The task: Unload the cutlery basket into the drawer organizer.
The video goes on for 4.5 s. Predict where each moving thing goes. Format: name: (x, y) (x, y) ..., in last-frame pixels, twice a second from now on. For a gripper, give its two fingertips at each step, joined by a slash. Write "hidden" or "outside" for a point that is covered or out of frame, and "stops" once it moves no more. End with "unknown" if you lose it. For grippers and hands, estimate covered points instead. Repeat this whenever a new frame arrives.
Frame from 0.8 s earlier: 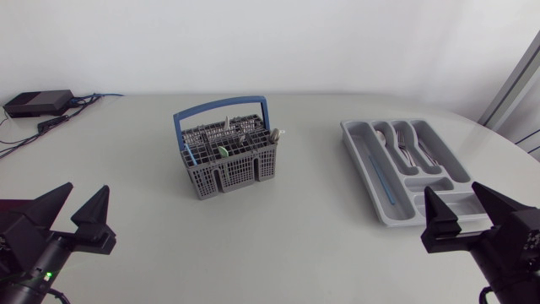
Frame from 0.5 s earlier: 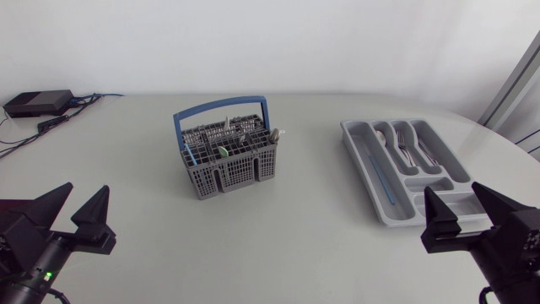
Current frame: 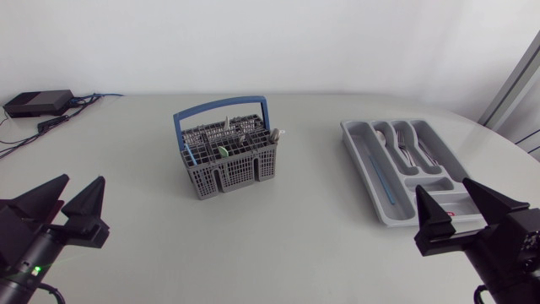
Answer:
light blue chopstick: (197, 166) (197, 166) (197, 166) (197, 166) (197, 165) (197, 163) (193, 152) (192, 120) (256, 144) (279, 166)
robot's left gripper: (74, 180)/(120, 184) (108, 156)/(150, 161) (159, 150)/(192, 165) (183, 150)/(205, 164) (191, 152)/(200, 158) (188, 154)/(193, 156) (172, 125)/(176, 128) (166, 95)/(171, 98) (233, 118)/(237, 119) (261, 143)/(265, 145)
robot's right gripper: (414, 187)/(464, 181) (392, 167)/(437, 158) (366, 163)/(406, 147) (342, 175)/(375, 151) (341, 175)/(373, 152) (337, 176)/(369, 152) (325, 186)/(355, 158) (305, 180)/(337, 138) (294, 191)/(321, 147) (275, 190)/(295, 158)

